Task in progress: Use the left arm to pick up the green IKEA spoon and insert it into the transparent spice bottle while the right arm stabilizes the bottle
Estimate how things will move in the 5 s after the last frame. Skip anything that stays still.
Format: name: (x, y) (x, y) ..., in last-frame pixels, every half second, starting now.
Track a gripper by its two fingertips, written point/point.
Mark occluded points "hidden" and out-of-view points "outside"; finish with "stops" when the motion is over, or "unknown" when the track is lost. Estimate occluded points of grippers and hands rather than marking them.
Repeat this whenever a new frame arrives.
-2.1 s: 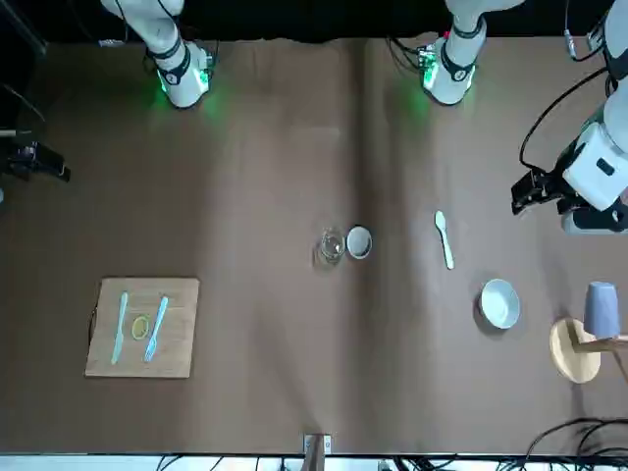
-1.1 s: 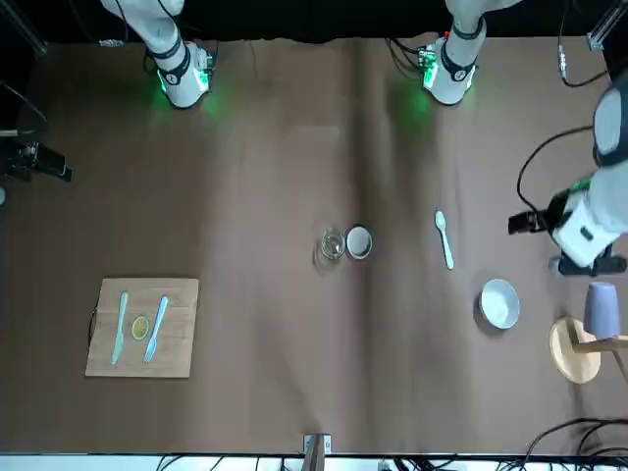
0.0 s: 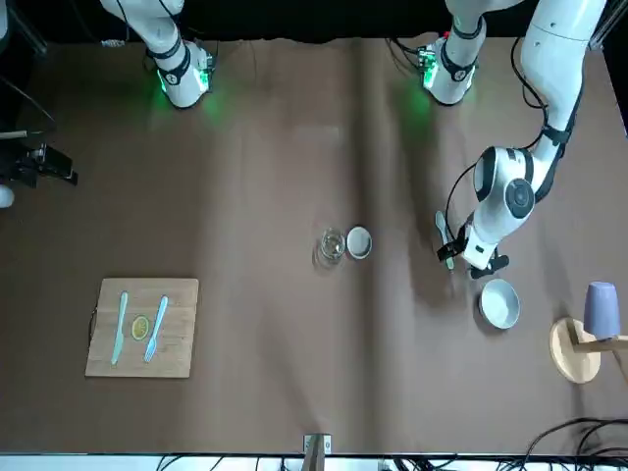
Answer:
pale green plastic spoon: (444, 238) (444, 238) (446, 239) (447, 241) (451, 248) (448, 253) (446, 253) (446, 252) (446, 251) (439, 257) (431, 262)
left gripper: (76, 184)/(77, 175) (76, 184)/(77, 175) (77, 184)/(77, 175) (77, 184)/(77, 175) (77, 184)/(78, 175) (78, 184)/(79, 175) (111, 191)/(112, 181) (159, 201)/(161, 189) (208, 211)/(210, 198) (215, 216)/(220, 199) (226, 221)/(232, 198)
right gripper: (440, 259)/(447, 250) (438, 253)/(449, 248) (441, 253)/(451, 248) (445, 254)/(453, 249) (449, 259)/(456, 255) (445, 264)/(453, 260) (443, 264)/(451, 260) (442, 262)/(450, 259) (441, 261)/(448, 257) (434, 268)/(439, 262) (425, 273)/(428, 266)

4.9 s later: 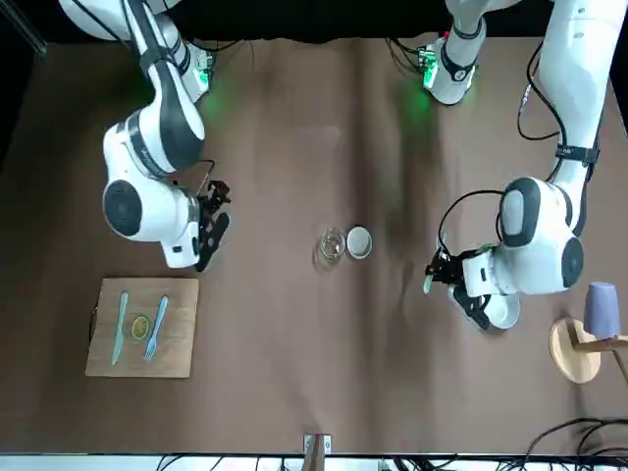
pale green plastic spoon: (434, 263) (413, 258) (394, 255) (376, 252) (361, 247) (346, 241) (340, 236) stops
left gripper: (222, 220)/(230, 199) (257, 233)/(252, 197) (285, 249)/(280, 209) (301, 255)/(299, 217) (308, 261)/(307, 224) (314, 267)/(315, 230) (321, 267)/(322, 231) (326, 264)/(326, 229) stops
right gripper: (428, 274)/(431, 267) (407, 268)/(408, 261) (388, 265)/(389, 256) (370, 260)/(372, 250) (357, 253)/(360, 242) (344, 245)/(347, 234) (338, 237)/(340, 228) (339, 232)/(342, 223) (339, 227)/(342, 219) (337, 228)/(340, 220) (337, 237)/(341, 222)

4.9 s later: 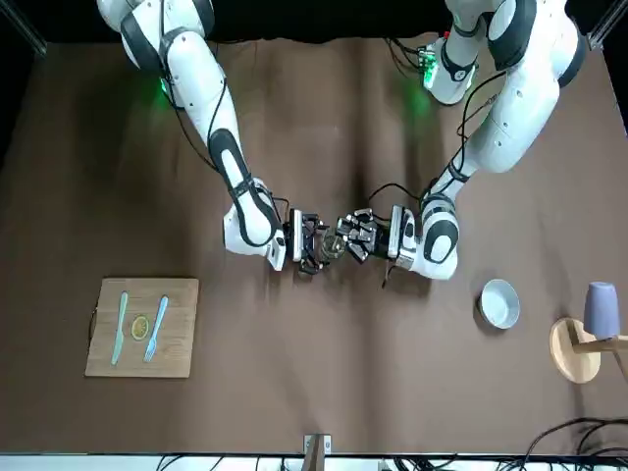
left gripper: (330, 262)/(330, 228) (330, 262)/(330, 228) (330, 262)/(330, 228) (328, 263)/(328, 228) (318, 268)/(319, 232) (290, 279)/(291, 242) (262, 290)/(264, 252) (224, 308)/(231, 271) (179, 321)/(193, 286) (148, 300)/(171, 272) (138, 260)/(160, 254)
right gripper: (337, 233)/(339, 223) (339, 254)/(346, 220) (351, 264)/(358, 223) (377, 272)/(382, 225) (414, 271)/(414, 224) (452, 250)/(451, 216) (490, 228)/(488, 208) (516, 195)/(512, 182) (507, 192)/(503, 181) (511, 200)/(509, 190) (521, 197)/(520, 188)

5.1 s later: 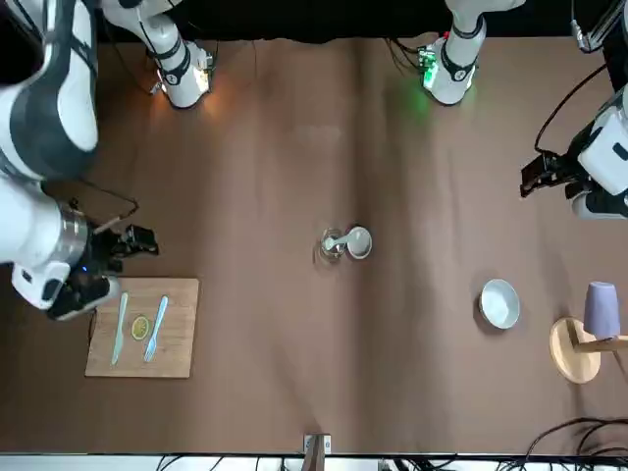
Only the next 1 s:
left gripper: (137, 254)/(159, 251) (79, 217)/(83, 208) (75, 207)/(76, 198)

